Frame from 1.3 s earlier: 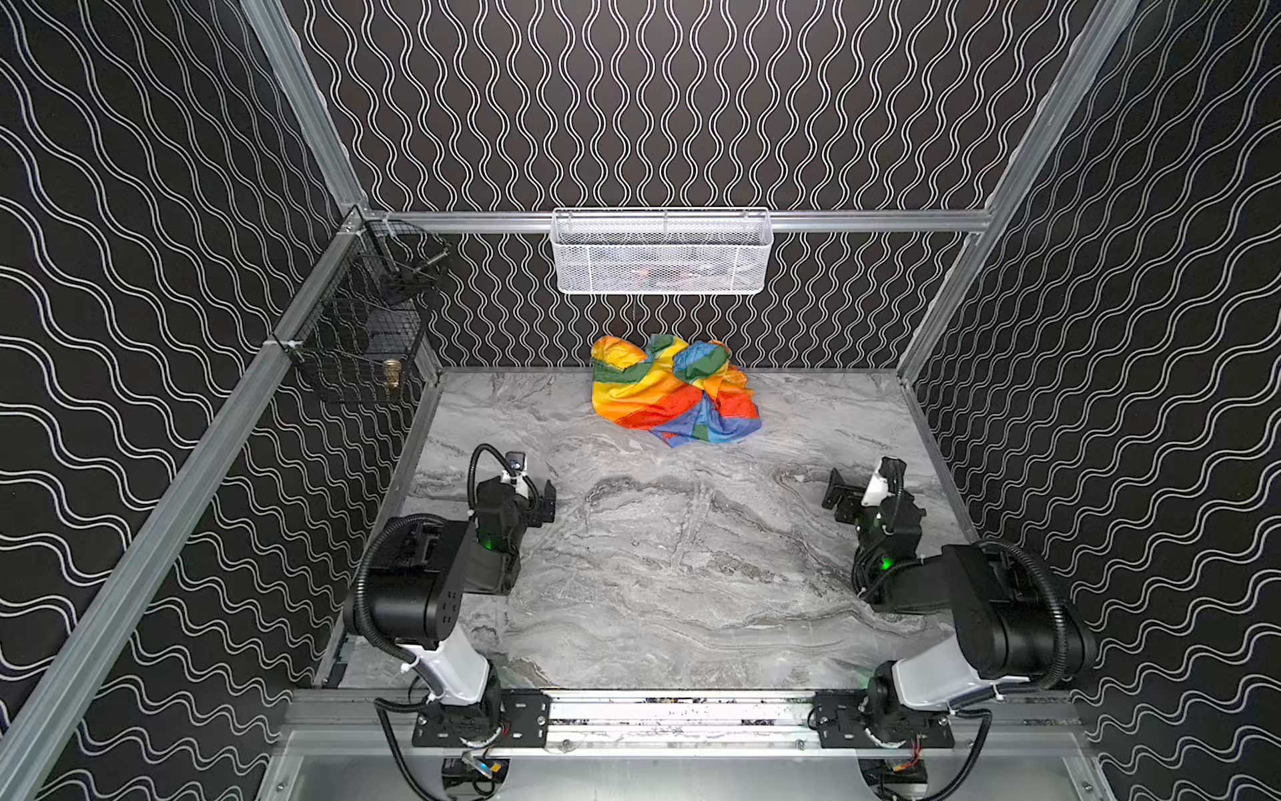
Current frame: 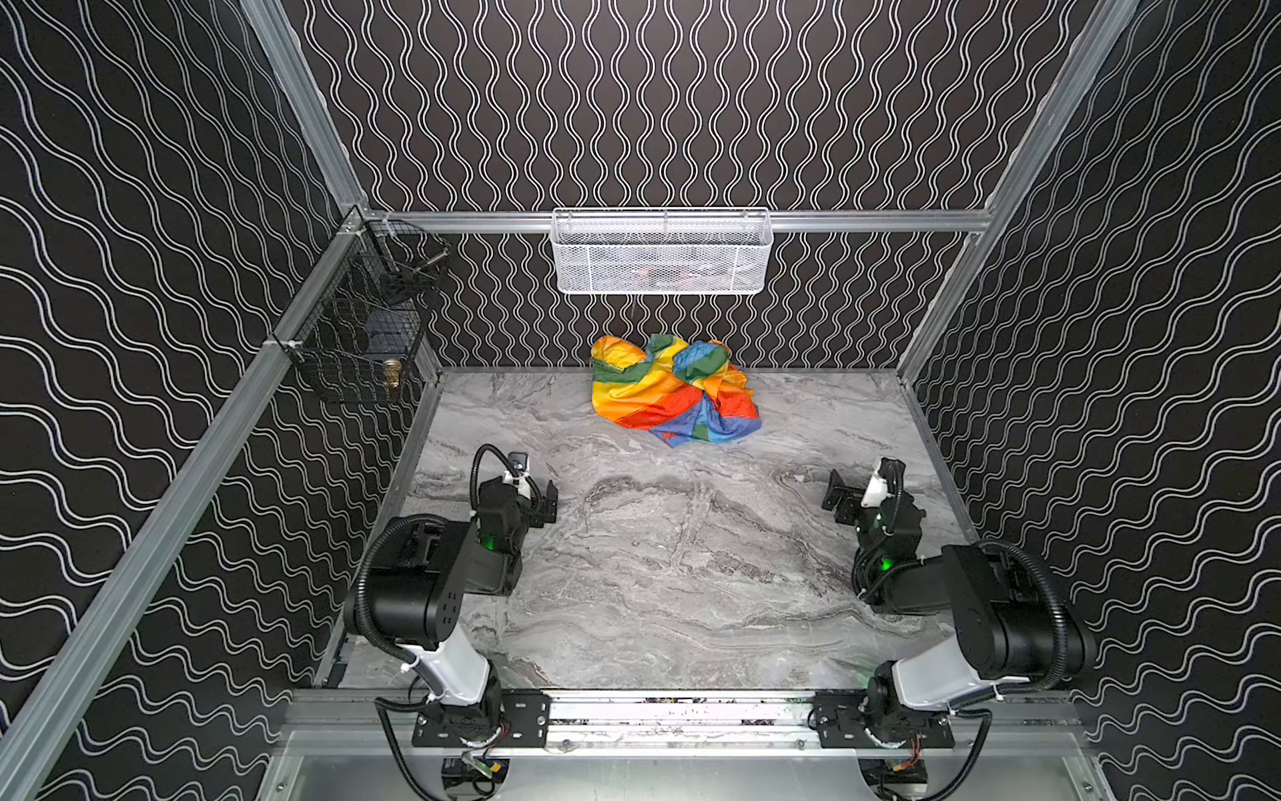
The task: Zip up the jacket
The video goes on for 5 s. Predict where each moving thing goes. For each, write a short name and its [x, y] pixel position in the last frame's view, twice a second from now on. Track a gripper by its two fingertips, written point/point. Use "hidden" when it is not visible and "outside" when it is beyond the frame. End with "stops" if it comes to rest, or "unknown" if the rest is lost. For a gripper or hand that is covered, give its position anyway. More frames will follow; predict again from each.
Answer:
rainbow striped jacket: [673, 390] [673, 390] [673, 390] [673, 390] [673, 390] [673, 390] [673, 390] [673, 390] [672, 390] [670, 401] [687, 436]
robot's left gripper: [503, 479]/[550, 484] [502, 479]/[549, 484] [497, 472]/[545, 476] [467, 428]/[521, 420] [484, 416]/[535, 401] [532, 449]/[574, 434] [550, 470]/[587, 453] [520, 466]/[548, 445] [534, 463]/[551, 446] [582, 468]/[602, 456] [616, 476]/[637, 466]
robot's right gripper: [836, 472]/[883, 484] [836, 472]/[883, 484] [844, 465]/[892, 479] [876, 413]/[921, 438] [837, 411]/[873, 440] [829, 408]/[854, 435] [758, 378]/[783, 394] [735, 384]/[761, 395] [735, 398]/[736, 398] [724, 410]/[724, 410] [743, 464]/[743, 464]

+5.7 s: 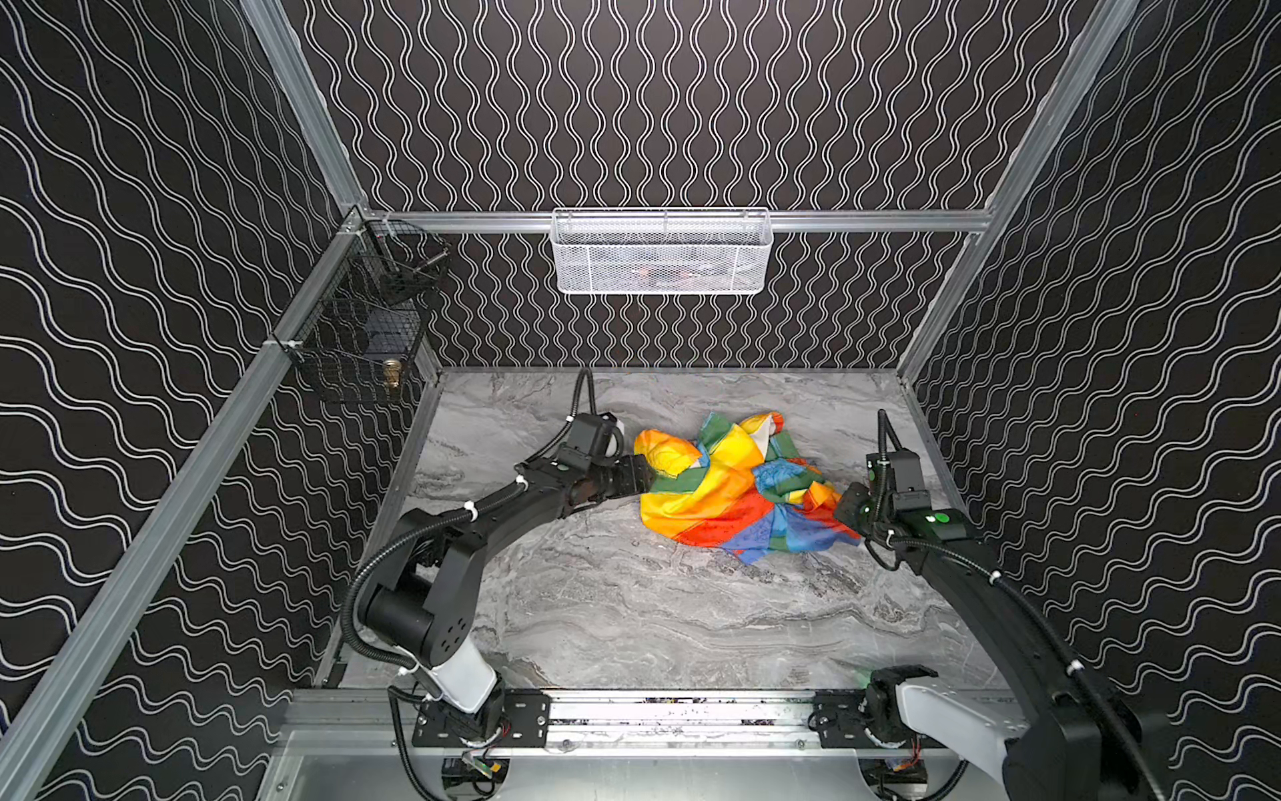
rainbow striped jacket: [737, 489] [741, 490] [745, 491] [729, 483] [696, 492] [683, 497] [669, 500] [665, 503] [667, 504] [664, 499] [654, 483]
robot's left gripper: [625, 481]/[654, 475] [642, 510]/[669, 510] [674, 488]/[675, 488] [672, 432]/[673, 432] [647, 385]/[648, 385] [639, 360]/[640, 360] [599, 362]/[600, 362] [582, 379]/[587, 377] [564, 408]/[587, 399] [580, 488]/[605, 480] [582, 516]/[608, 507]
robot's right gripper: [850, 507]/[852, 509] [823, 498]/[851, 518] [822, 508]/[827, 511] [822, 456]/[823, 457] [834, 416]/[835, 416] [818, 433]/[832, 445] [817, 445]/[837, 462] [752, 544]/[776, 559] [727, 588]/[749, 600] [716, 577]/[716, 577] [699, 488]/[699, 488]

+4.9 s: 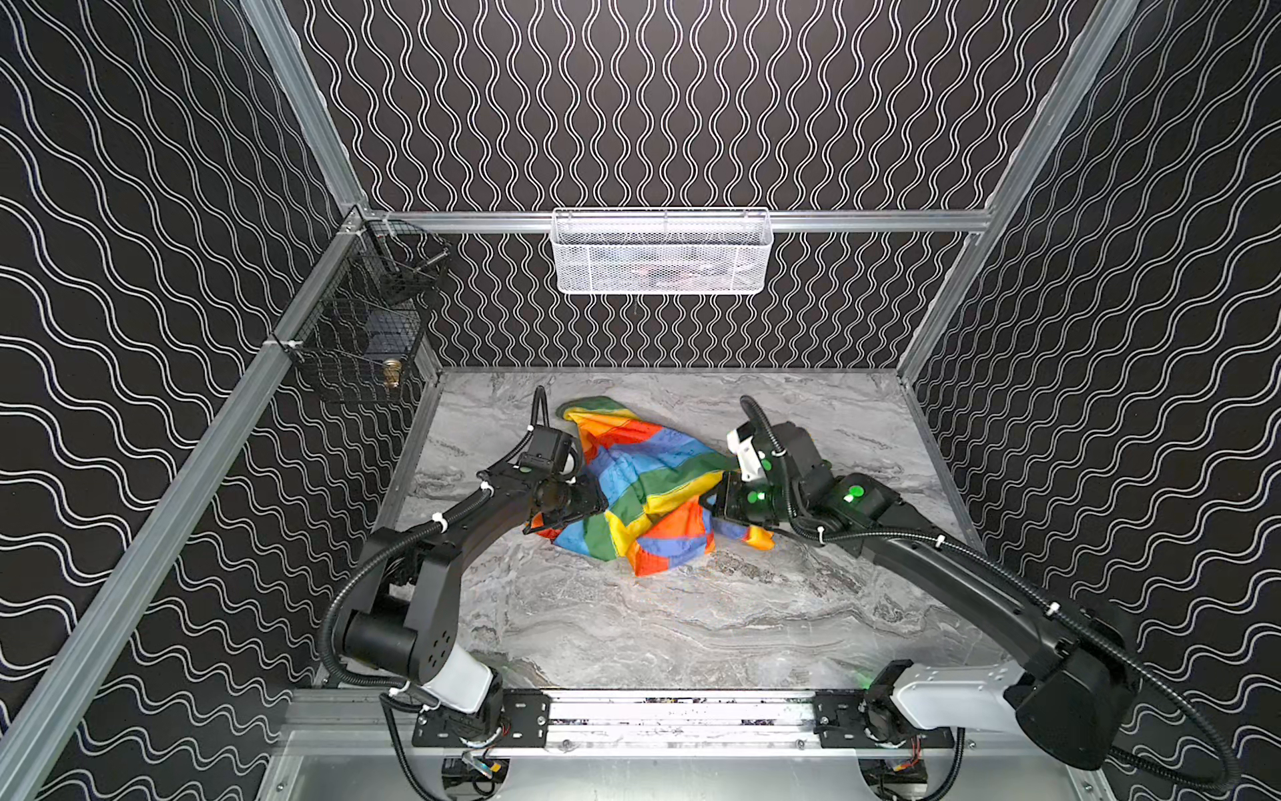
rainbow striped jacket: [653, 485] [660, 475] [683, 463] [666, 463] [655, 463] [648, 463] [642, 465] [640, 467] [638, 465] [642, 460] [655, 455]
robot's left gripper: [582, 513]/[608, 503] [601, 511]/[603, 510] [599, 472]/[600, 472] [597, 421]/[598, 421] [609, 395]/[610, 395] [579, 382]/[580, 382] [558, 388]/[559, 387] [536, 403]/[553, 389] [545, 439]/[567, 425] [593, 493]/[616, 482] [593, 467]/[617, 461]
robot's right gripper: [700, 504]/[700, 504] [719, 431]/[719, 431] [792, 384]/[792, 385] [806, 396]/[806, 396] [774, 419]/[789, 436] [788, 433]/[809, 454] [762, 468]/[789, 485] [735, 509]/[762, 521] [740, 499]/[740, 500] [736, 457]/[736, 457] [734, 394]/[734, 394]

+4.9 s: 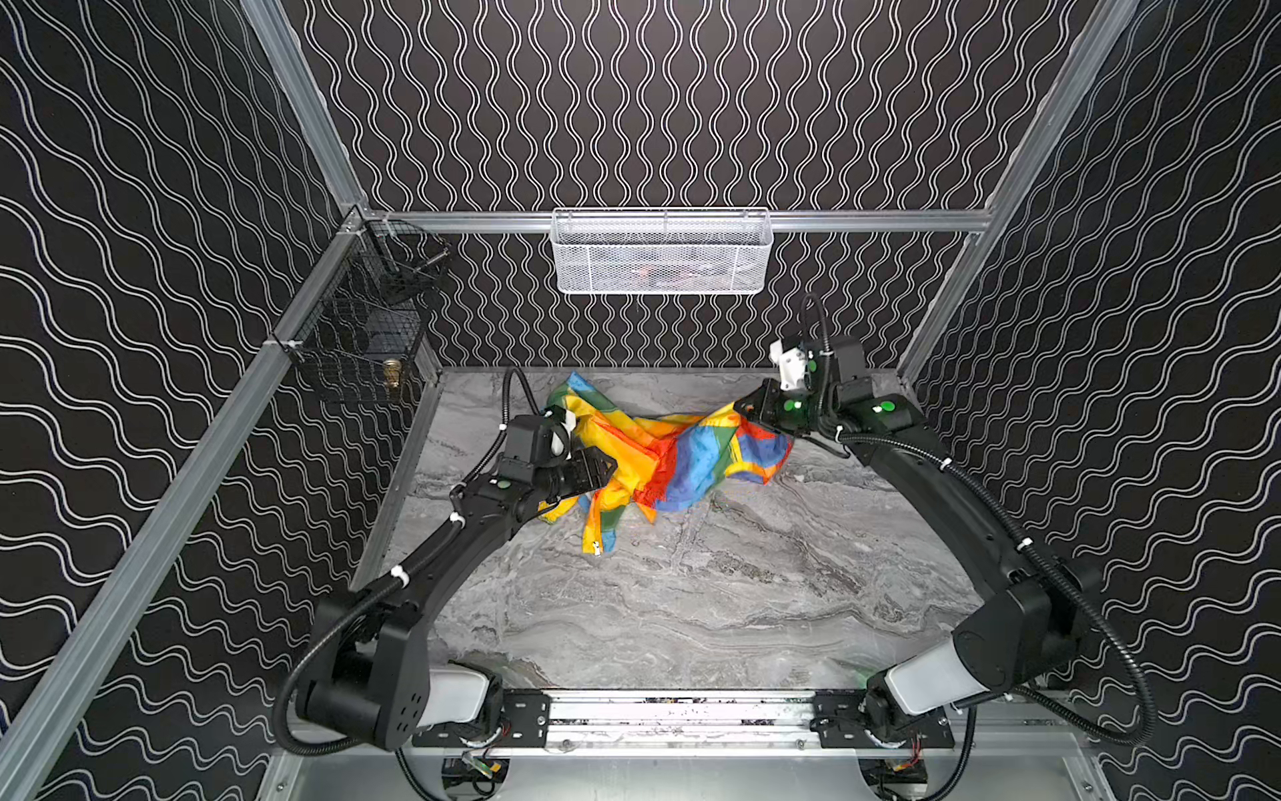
rainbow striped jacket: [650, 457] [673, 447] [686, 443] [678, 447] [669, 452] [651, 448] [632, 449] [615, 451] stops
robot's left gripper: [593, 472]/[616, 465] [620, 449]/[649, 456] [661, 417]/[693, 436] [705, 405]/[706, 405] [689, 385]/[690, 385] [628, 372]/[629, 372] [595, 367]/[596, 367] [578, 371]/[579, 370] [549, 388]/[565, 381] [540, 400]/[563, 387] [558, 438]/[581, 425]
robot's right gripper: [735, 409]/[735, 409] [732, 354]/[732, 354] [732, 339]/[732, 339] [726, 357]/[726, 357] [712, 384]/[725, 392] [753, 404]/[781, 420] [751, 452]/[777, 465] [698, 466]/[716, 477] [667, 464]/[683, 477] [661, 466]/[674, 477] [667, 472]/[668, 472]

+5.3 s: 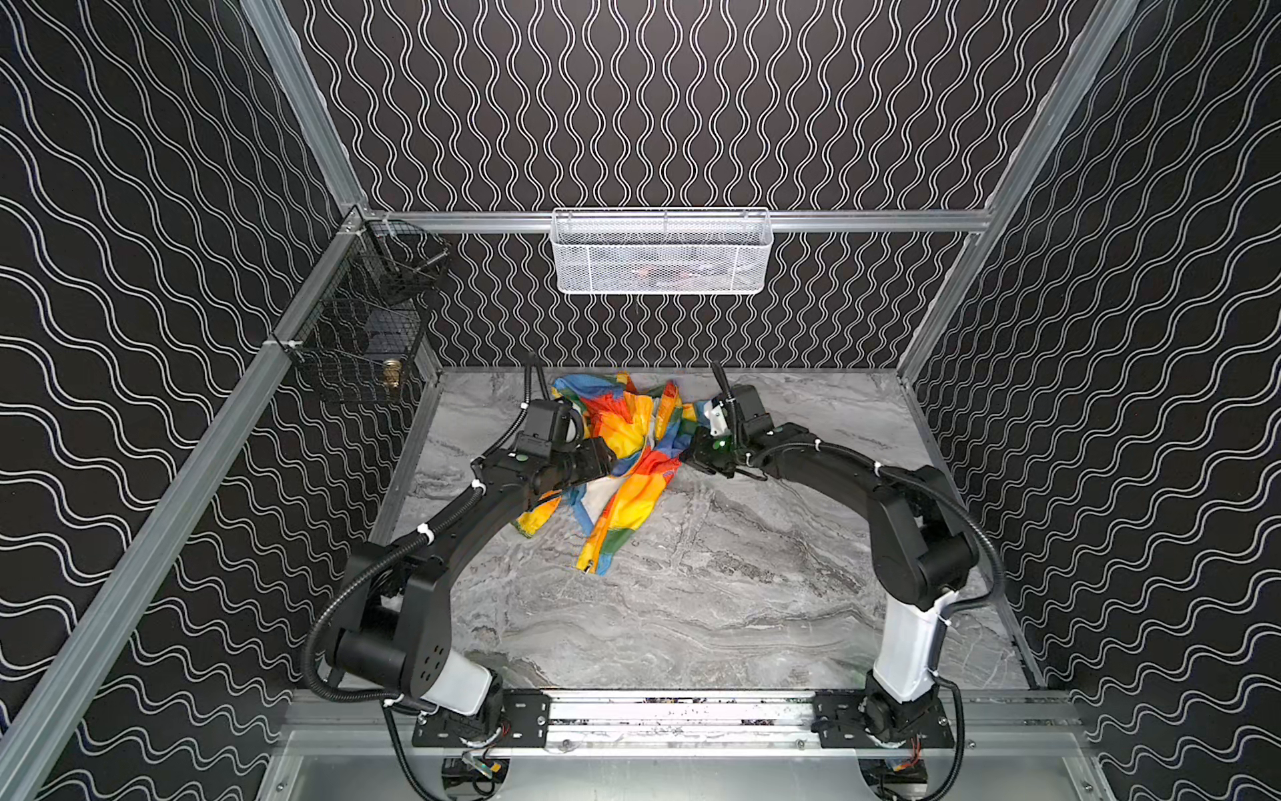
rainbow striped jacket: [622, 453] [660, 464] [684, 467] [706, 475] [719, 479] [719, 479] [718, 478] [717, 477] [706, 475] stops
robot's left gripper: [588, 465]/[613, 457] [612, 464]/[635, 458] [620, 465]/[643, 460] [641, 481]/[665, 480] [638, 503]/[664, 502] [652, 505]/[679, 505] [672, 507]/[674, 507] [624, 480]/[625, 480] [580, 442]/[581, 442] [542, 429]/[564, 424] [562, 461]/[586, 454]
robot's right gripper: [680, 458]/[680, 458] [736, 448]/[736, 448] [759, 444]/[759, 445] [788, 461]/[788, 462] [783, 445]/[805, 460] [740, 448]/[763, 460] [744, 457]/[751, 460] [744, 430]/[744, 430] [725, 403]/[725, 403] stops

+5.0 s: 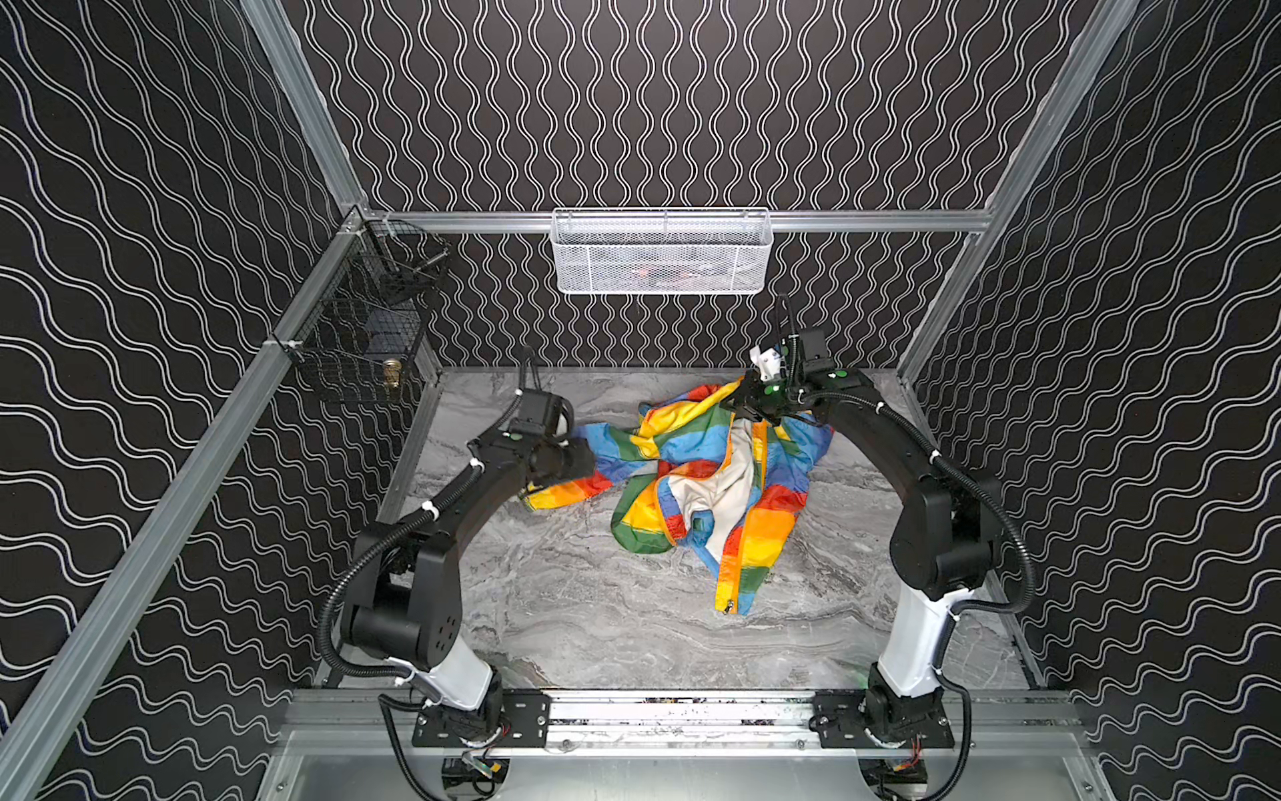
robot's left gripper: [569, 467]/[593, 461] [646, 529]/[665, 519] [667, 540]/[684, 530] [678, 513]/[679, 512] [635, 496]/[636, 496] [611, 526]/[613, 526] [600, 544]/[601, 544] [598, 548]/[600, 548] [604, 552]/[606, 553] [658, 581]/[660, 582] [714, 587]/[737, 606]
robot's right gripper: [720, 404]/[720, 404] [722, 403]/[722, 403] [723, 407]/[723, 407] [724, 409]/[725, 410] [710, 402]/[720, 412] [703, 401]/[715, 416] [698, 395]/[712, 416] [713, 395]/[721, 409] [709, 382]/[709, 382] [700, 373]/[700, 374] [717, 381]/[722, 394]

